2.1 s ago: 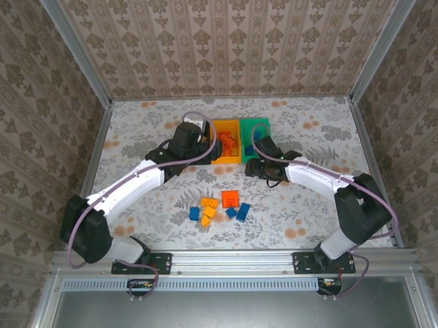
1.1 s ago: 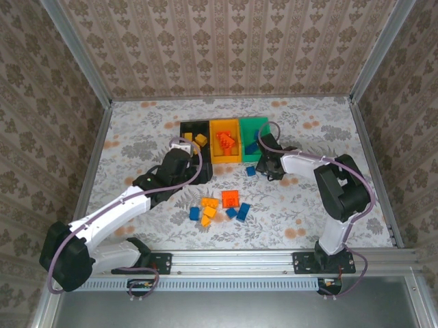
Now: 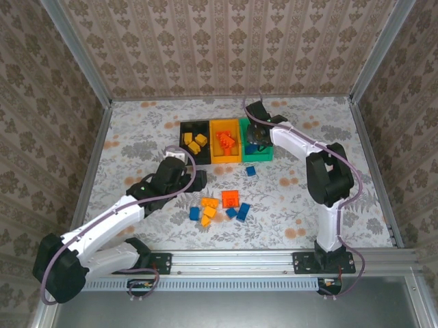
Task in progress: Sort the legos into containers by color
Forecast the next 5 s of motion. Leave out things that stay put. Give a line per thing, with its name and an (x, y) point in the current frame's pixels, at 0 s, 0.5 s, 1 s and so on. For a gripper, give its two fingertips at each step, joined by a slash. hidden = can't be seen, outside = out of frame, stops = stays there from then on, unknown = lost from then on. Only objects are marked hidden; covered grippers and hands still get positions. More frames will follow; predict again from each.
square blue brick: (250, 171) hidden hidden hidden hidden hidden (254, 144) hidden (255, 143) stops
robot's left gripper: (178, 174)/(202, 174) (175, 174)/(199, 174) (173, 177)/(197, 176) (174, 177)/(197, 176) (174, 177)/(198, 176) (173, 178)/(196, 176) (172, 182)/(196, 180) (168, 181)/(192, 179) (166, 184)/(189, 182) stops
robot's right gripper: (254, 138)/(260, 139) (252, 143)/(267, 146) (244, 172)/(259, 173) (248, 170)/(256, 169) (251, 164)/(258, 164) (249, 135)/(255, 136) (247, 136)/(262, 139) (225, 182)/(246, 180) (222, 193)/(242, 191) (225, 192)/(240, 190) (221, 157)/(236, 156)

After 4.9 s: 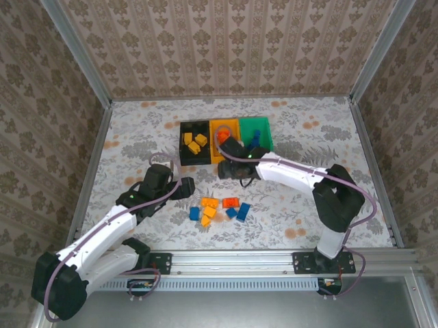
robot's left gripper: (166, 186)/(189, 183) (170, 188)/(192, 187) (178, 188)/(198, 189) (196, 195)/(215, 202) (206, 204)/(220, 212) (206, 209)/(218, 217) (205, 209)/(218, 217) (208, 210)/(217, 216) (202, 184)/(211, 187) (186, 141)/(195, 142) (187, 135)/(202, 137)
robot's right gripper: (224, 172)/(239, 171) (215, 135)/(229, 134) (214, 134)/(234, 133) (235, 153)/(256, 154) (244, 149)/(265, 151) (250, 149)/(270, 153) (251, 151)/(272, 155) (255, 150)/(275, 155) stops

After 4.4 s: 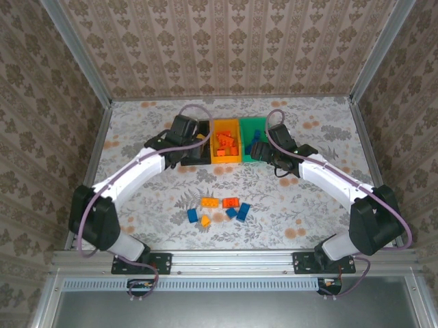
tall blue brick: (192, 215) (192, 215) (192, 215) (192, 215) (192, 214) (192, 213) hidden hidden (253, 134) stops
robot's left gripper: (188, 144)/(197, 145) (187, 136)/(199, 138) (186, 143)/(208, 146) (178, 198)/(199, 200) (186, 212)/(200, 214) (189, 211)/(196, 212) (222, 153)/(229, 154) (250, 121)/(256, 122) (246, 122)/(263, 127) (213, 143)/(236, 150) (186, 176)/(209, 180)
robot's right gripper: (257, 151)/(278, 156) (258, 150)/(278, 156) (258, 148)/(278, 154) (257, 151)/(277, 156) (257, 152)/(277, 158) (257, 153)/(278, 159) (266, 162)/(287, 168) (268, 166)/(289, 172) (268, 167)/(288, 173) (244, 191)/(264, 191) (242, 206)/(261, 202)

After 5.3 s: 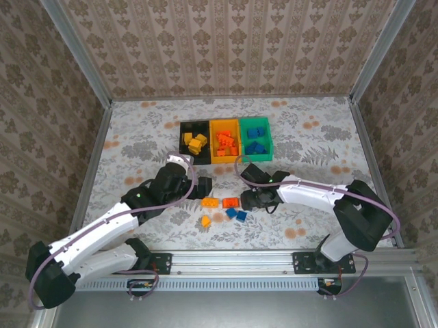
robot's left gripper: (184, 177)/(208, 180) (182, 177)/(206, 180) (180, 178)/(204, 181) (179, 179)/(203, 181) (180, 179)/(204, 181) (180, 181)/(204, 183) (180, 182)/(203, 184) (175, 183)/(199, 185) stops
robot's right gripper: (248, 203)/(264, 200) (253, 202)/(274, 199) (260, 204)/(272, 203) (261, 201)/(275, 200) (261, 196)/(271, 195) (249, 151)/(259, 152) (245, 136)/(263, 137) (241, 175)/(260, 173) (234, 217)/(250, 207) (237, 220)/(250, 211) (240, 216)/(248, 210)

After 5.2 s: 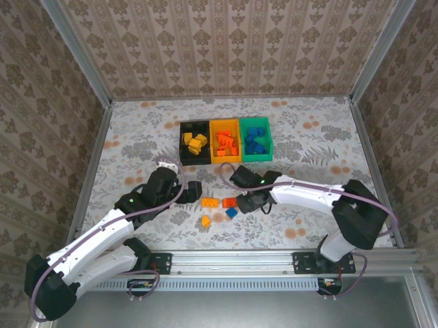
small yellow brick: (205, 221) (205, 221) (205, 221) hidden hidden hidden hidden hidden hidden (196, 132) (196, 132)
robot's left gripper: (173, 185)/(197, 185) (175, 186)/(198, 187) (178, 191)/(201, 193) (197, 210)/(214, 218) (202, 220)/(210, 224) (198, 185)/(205, 187) (189, 140)/(196, 140) (189, 128)/(208, 128) (197, 157)/(221, 163) (196, 192)/(217, 198) (210, 186)/(227, 189)
robot's right gripper: (244, 205)/(252, 201) (250, 145)/(259, 145) (244, 134)/(262, 137) (249, 144)/(268, 147) (251, 144)/(270, 147) (253, 146)/(273, 150) (256, 153)/(275, 157) (254, 164)/(274, 167) (254, 167)/(274, 170) stops

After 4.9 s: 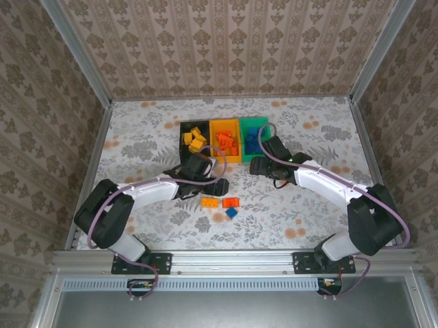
long yellow brick: (209, 202) (209, 204) hidden hidden hidden hidden hidden (203, 143) stops
robot's left gripper: (207, 184)/(225, 187) (205, 200)/(221, 201) (199, 197)/(218, 206) (203, 204)/(214, 210) (203, 194)/(209, 198) (190, 141)/(197, 142) (189, 135)/(207, 138) (183, 138)/(208, 140) (171, 168)/(196, 169) (167, 174)/(191, 174) (166, 174)/(191, 174)
robot's right gripper: (255, 167)/(275, 170) (257, 166)/(277, 169) (257, 168)/(277, 171) (258, 167)/(278, 170) (258, 167)/(279, 170) (258, 167)/(278, 170) (257, 169)/(278, 172) (232, 185)/(253, 184) (221, 201)/(242, 196) (224, 203)/(240, 198) (223, 195)/(237, 191)

